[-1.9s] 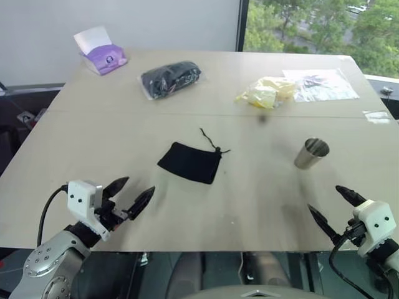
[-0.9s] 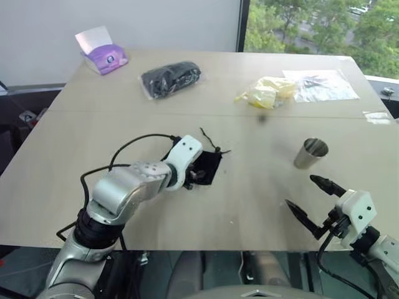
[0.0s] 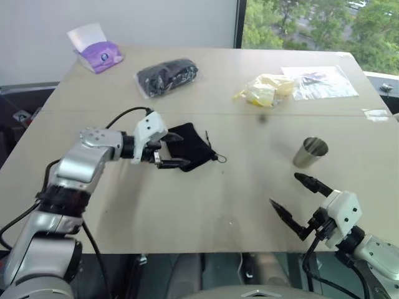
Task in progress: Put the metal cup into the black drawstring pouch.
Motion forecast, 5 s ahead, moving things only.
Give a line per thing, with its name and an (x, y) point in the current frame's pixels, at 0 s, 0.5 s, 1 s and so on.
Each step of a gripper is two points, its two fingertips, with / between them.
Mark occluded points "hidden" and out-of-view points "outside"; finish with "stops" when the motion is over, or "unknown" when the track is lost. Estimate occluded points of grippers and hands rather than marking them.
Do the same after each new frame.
black drawstring pouch: (190, 147) (190, 143) (189, 140) (188, 135) (196, 137) (208, 135) (217, 137) (222, 143) (218, 143) stops
metal cup: (312, 153) (312, 153) (312, 153) (312, 153) (312, 153) (272, 150) (248, 139) (245, 137) (231, 145) (229, 148) (231, 144)
left gripper: (183, 138)/(191, 163) (190, 149)/(205, 167) (193, 145)/(196, 148) (189, 137)/(191, 140) (197, 135)/(198, 138) (209, 133)/(211, 135) (227, 133)/(227, 136) (237, 138)/(237, 141) (229, 141)/(229, 144) (226, 142)/(227, 146) (227, 144)/(227, 146)
right gripper: (269, 199)/(294, 174) (266, 202)/(289, 174) (270, 193)/(294, 168) (287, 164)/(310, 144) (302, 155)/(312, 145) (275, 147)/(278, 143) (250, 137)/(253, 135) (245, 141)/(249, 138) (241, 160)/(244, 158) (236, 167)/(246, 159) (231, 156)/(236, 152)

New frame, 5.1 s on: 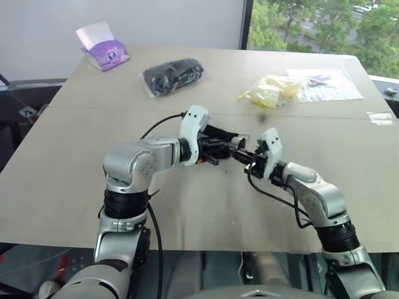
black drawstring pouch: (218, 141) (218, 143) (219, 141) (214, 131) (218, 128) (218, 131) (218, 133) (215, 130) (213, 126) (211, 123) (218, 133)
left gripper: (227, 144)/(228, 146) (231, 141)/(232, 144) (217, 133)/(218, 136) (208, 118)/(208, 121) (216, 118)/(216, 120) (216, 120)/(216, 123) (213, 123)/(214, 125) (208, 120)/(209, 122) (207, 115)/(208, 117) (207, 109)/(207, 112) (226, 116)/(229, 121)
right gripper: (231, 153)/(234, 150) (218, 149)/(221, 145) (218, 161)/(236, 140) (221, 153)/(240, 131) (201, 151)/(219, 134) (205, 148)/(222, 132) (211, 152)/(230, 135) (227, 152)/(245, 138) (237, 146)/(247, 138) (247, 141)/(250, 137) (259, 130)/(261, 127)

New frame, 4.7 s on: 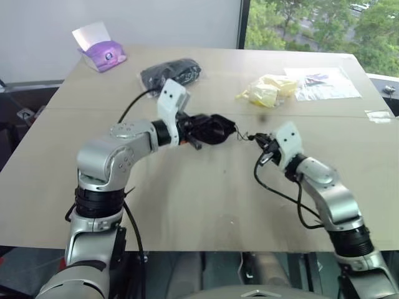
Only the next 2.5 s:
black drawstring pouch: (213, 129) (222, 136) (231, 143) (235, 146) (230, 144) (230, 140)
left gripper: (210, 118)/(211, 120) (237, 115)/(241, 122) (265, 112)/(272, 123) (273, 121)/(278, 128) (261, 137)/(263, 140) (254, 140)/(254, 144)
right gripper: (254, 138)/(256, 135) (262, 126)/(264, 122) (271, 114)/(273, 110) (286, 105)/(288, 101) (308, 115)/(310, 112) (310, 151)/(314, 148)

